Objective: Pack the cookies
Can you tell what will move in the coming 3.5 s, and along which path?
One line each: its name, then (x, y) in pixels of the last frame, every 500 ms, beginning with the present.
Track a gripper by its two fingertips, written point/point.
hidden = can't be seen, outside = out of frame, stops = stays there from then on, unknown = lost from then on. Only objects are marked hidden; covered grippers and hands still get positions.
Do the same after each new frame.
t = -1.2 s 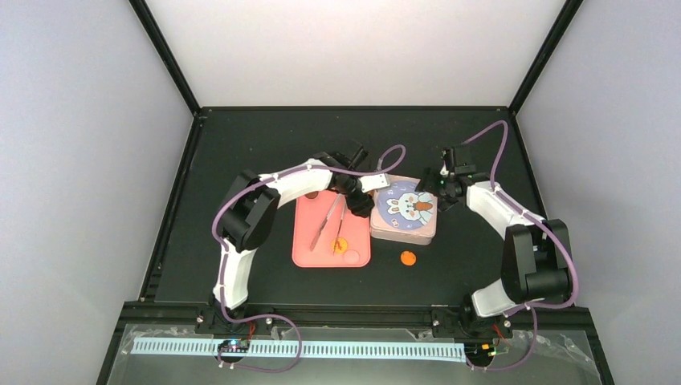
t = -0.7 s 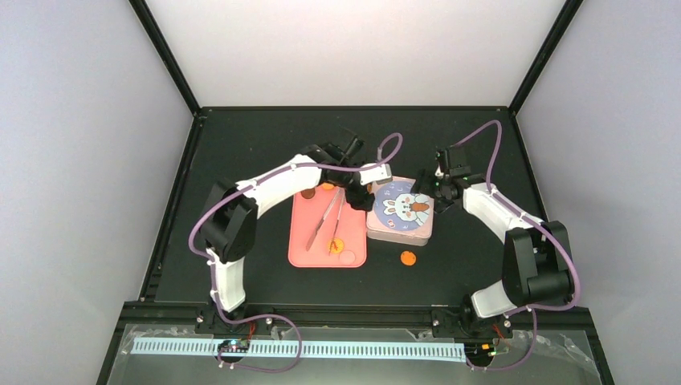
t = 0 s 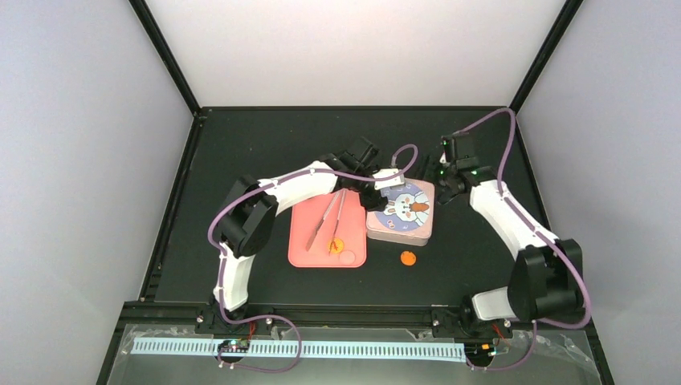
robot's left gripper: (385, 185)/(390, 206) (378, 183)/(383, 205) (379, 169)/(386, 189) (368, 163)/(379, 188) (272, 145)/(298, 164) (246, 171)/(274, 183) stops
robot's right gripper: (417, 167)/(441, 173) (412, 182)/(424, 186) (410, 181)/(424, 186) (421, 152)/(451, 160) (473, 178)/(508, 193) (473, 184)/(507, 200) (467, 177)/(502, 189) (455, 169)/(489, 174)

